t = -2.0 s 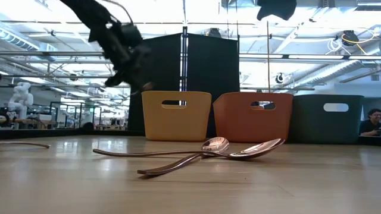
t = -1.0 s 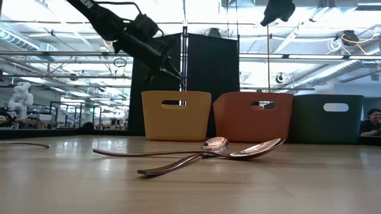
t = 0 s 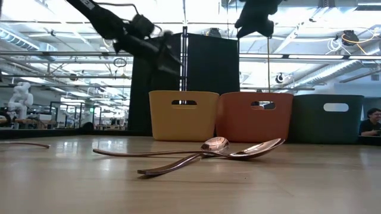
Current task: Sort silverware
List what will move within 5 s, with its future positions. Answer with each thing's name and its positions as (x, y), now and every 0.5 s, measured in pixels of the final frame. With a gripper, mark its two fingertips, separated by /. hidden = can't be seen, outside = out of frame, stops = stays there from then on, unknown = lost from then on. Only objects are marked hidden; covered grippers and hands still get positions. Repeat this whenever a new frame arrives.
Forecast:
copper spoon: (17, 144) (17, 144) (17, 144) (17, 144) (17, 144) (17, 144) (17, 87) (56, 62) (121, 59) (162, 63) (167, 72)
robot's left gripper: (181, 76)/(185, 68) (145, 68)/(146, 58) (67, 63)/(73, 46) outside outside outside outside (142, 16)/(143, 16) (164, 21)/(164, 21) (172, 61)/(172, 61) (172, 77)/(172, 77)
robot's right gripper: (236, 29)/(237, 36) (225, 36)/(231, 45) (231, 47)/(232, 55) (255, 28)/(252, 39) (239, 15)/(237, 28) (236, 19)/(235, 31) (238, 20)/(236, 32) (275, 32)/(272, 43) (241, 26)/(240, 32) (217, 26)/(223, 31) (217, 24)/(222, 29)

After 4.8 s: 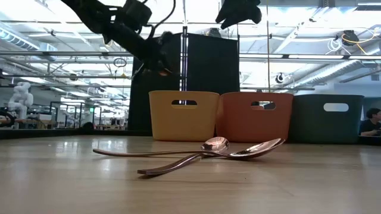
robot's left gripper: (173, 73)/(173, 73) (174, 91)/(174, 91) (180, 89)/(179, 91) (181, 88)/(179, 90) (179, 40)/(179, 41) (175, 8)/(174, 3) (160, 64)/(157, 60) (200, 105)/(197, 97) (202, 107)/(205, 95) (197, 137)/(199, 134) (194, 159)/(194, 161)
robot's right gripper: (217, 23)/(222, 28) (218, 26)/(221, 30) (226, 34)/(229, 37) (227, 34)/(229, 38) (232, 40)/(235, 43) (267, 57)/(267, 60) (289, 19)/(290, 36) outside outside outside outside

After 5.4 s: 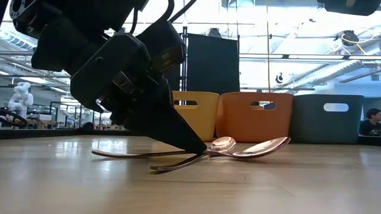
copper spoon: (196, 151) (194, 152) (195, 152) (195, 152) (195, 152) (195, 152) (195, 152) (195, 152) (195, 152) (201, 153) (205, 132)
robot's left gripper: (195, 161)/(195, 161) (204, 128)/(204, 128) (188, 143)/(188, 143) (228, 77)/(228, 77) (207, 25)/(207, 25) (204, 51)/(204, 51) (193, 106)/(194, 97) (198, 113)/(197, 109) (189, 151)/(186, 152) (185, 165)/(183, 169) (193, 152)/(192, 152)
robot's right gripper: outside outside outside outside/(317, 1) outside/(315, 10) outside/(315, 12) outside/(302, 17) outside/(299, 19) (301, 1)/(300, 21) stops

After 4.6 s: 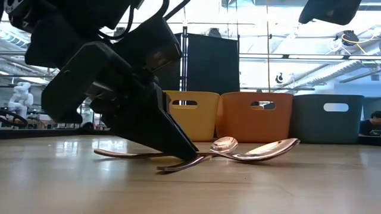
copper spoon: (202, 153) (205, 127) (190, 95) (178, 69) hidden hidden hidden hidden hidden hidden hidden
robot's left gripper: (184, 170)/(184, 171) (197, 136)/(197, 136) (211, 71)/(211, 70) (180, 74)/(180, 74) (178, 83)/(180, 80) (181, 79)/(185, 74) (210, 26)/(212, 17) (208, 19)/(212, 8) (204, 38)/(208, 28) (200, 46)/(205, 38) (199, 48)/(204, 40)
robot's right gripper: (301, 1)/(300, 21) (304, 0)/(303, 21) outside/(296, 12) outside outside/(263, 8) outside/(257, 8) outside outside outside outside outside

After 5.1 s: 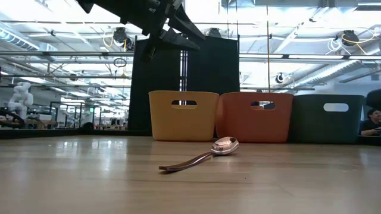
copper spoon: (204, 155) (204, 155) (201, 156) (198, 156) (198, 156) (198, 156) (199, 156) (199, 156) (199, 156) (202, 133) (207, 94)
copper spoon: hidden (352, 85) (310, 123) (276, 153) (276, 153) (276, 153) (295, 154) (304, 155) stops
robot's left gripper: (199, 48)/(204, 39) (204, 49)/(208, 38) (226, 37)/(229, 24) (235, 74)/(239, 65) (262, 110)/(275, 99) (262, 126)/(275, 116) (238, 171)/(253, 168) (229, 80)/(241, 76) (196, 125)/(212, 122) (190, 176)/(203, 177) (196, 153)/(196, 153)
robot's right gripper: outside (346, 55)/(346, 55) (270, 38)/(270, 38) (293, 45)/(293, 45) (324, 47)/(324, 47) (329, 27)/(329, 27) (328, 25)/(328, 25) (328, 25)/(328, 25) (328, 25)/(328, 25) (335, 25)/(335, 25) (336, 26)/(336, 26)

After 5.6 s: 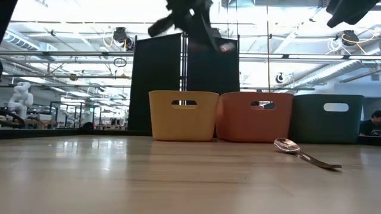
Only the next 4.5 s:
copper spoon: (213, 46) (196, 77) hidden hidden hidden hidden hidden hidden hidden hidden
copper spoon: (304, 155) (304, 155) (304, 155) (304, 155) (304, 155) (304, 155) (279, 154) (248, 152) (220, 152) (210, 152)
robot's left gripper: (212, 54)/(212, 54) (194, 76)/(194, 76) (188, 96)/(191, 95) (196, 91)/(201, 89) (244, 54)/(250, 48) (283, 68)/(294, 60) (306, 115)/(317, 110) (261, 196)/(267, 197) (219, 146)/(223, 147) (200, 75)/(201, 75)
robot's right gripper: (332, 25)/(332, 25) (306, 27)/(306, 27) (299, 36)/(299, 36) (306, 41)/(306, 41) (325, 32)/(325, 32) (325, 32)/(325, 32) (342, 40)/(342, 40) stops

